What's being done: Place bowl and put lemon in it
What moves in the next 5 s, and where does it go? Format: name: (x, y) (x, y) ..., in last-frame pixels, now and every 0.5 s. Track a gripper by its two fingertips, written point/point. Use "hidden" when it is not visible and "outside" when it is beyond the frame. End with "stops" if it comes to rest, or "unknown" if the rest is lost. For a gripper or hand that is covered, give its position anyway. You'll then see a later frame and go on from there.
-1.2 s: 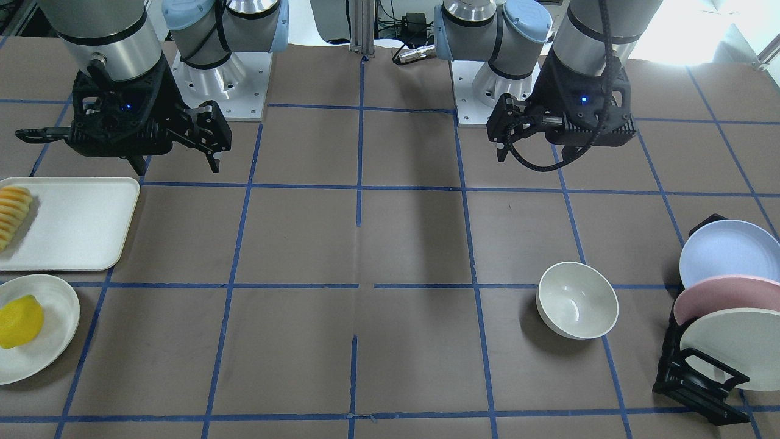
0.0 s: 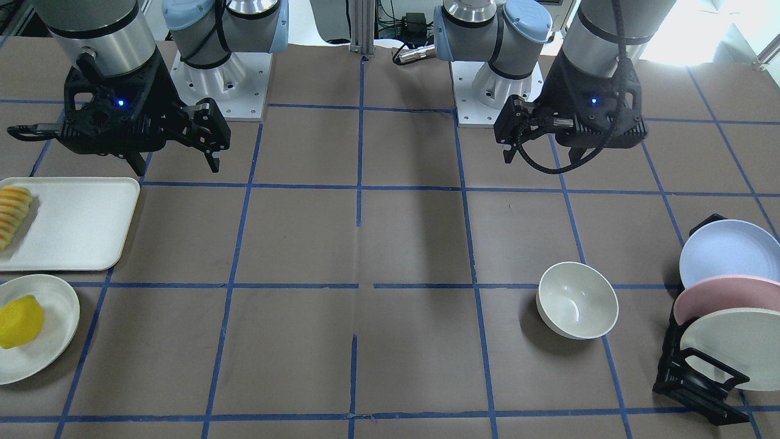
white bowl: (578, 300) (578, 300) (578, 300) (578, 300) (578, 300) (576, 300) (574, 299) (507, 291) (439, 284) (372, 277) (364, 283)
yellow lemon: (18, 321) (18, 321) (18, 321) (18, 321) (18, 321) (18, 322) (17, 324) (25, 303) (33, 281) (41, 260) (143, 252)
robot's left gripper: (568, 162)/(509, 161) (613, 206)/(558, 203) (638, 260)/(590, 254) (636, 283)/(591, 276) (627, 302)/(586, 295) (610, 306)/(584, 302) (602, 307)/(602, 307) (583, 294)/(583, 294) (478, 287)/(478, 287) (409, 275)/(409, 275) (391, 286)/(390, 286)
robot's right gripper: (216, 169)/(149, 172) (211, 172)/(144, 174) (106, 194)/(39, 194) (33, 244)/outside (29, 309)/outside (43, 320)/outside (44, 321)/(2, 329) (27, 321)/outside (4, 289)/outside (76, 257)/(33, 263) (185, 243)/(144, 246)

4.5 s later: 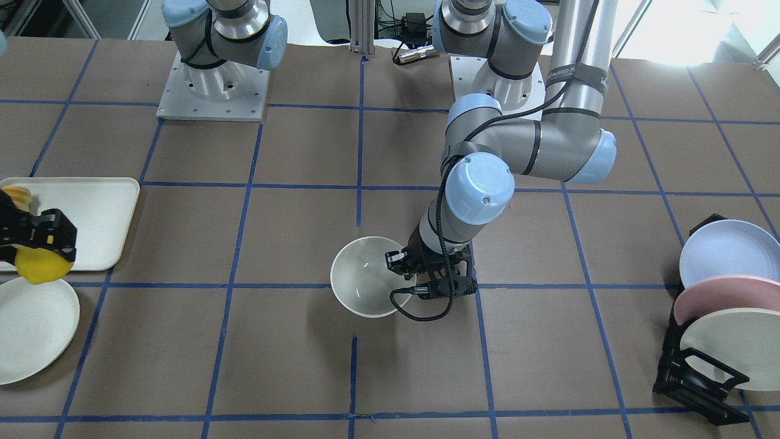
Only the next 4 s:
white bowl: (372, 277) (364, 283) (357, 289) stops
yellow lemon: (41, 260) (143, 252) (239, 247) (280, 263) (321, 279) (358, 294) stops
robot's left gripper: (409, 275)/(409, 275) (391, 286)/(390, 286) (424, 281)/(393, 282) (516, 239)/(463, 234) (548, 190)/(490, 184) (567, 170)/(508, 166) (574, 166)/(514, 163) (587, 164)/(527, 162) (588, 165)/(528, 163)
robot's right gripper: (76, 257)/(33, 263) (185, 243)/(144, 246) (267, 245)/(229, 244) (347, 272)/(313, 272) (384, 283)/(353, 283) (381, 286)/(350, 285) (378, 287)/(347, 287) (380, 263)/(329, 263) (318, 207)/(260, 204)

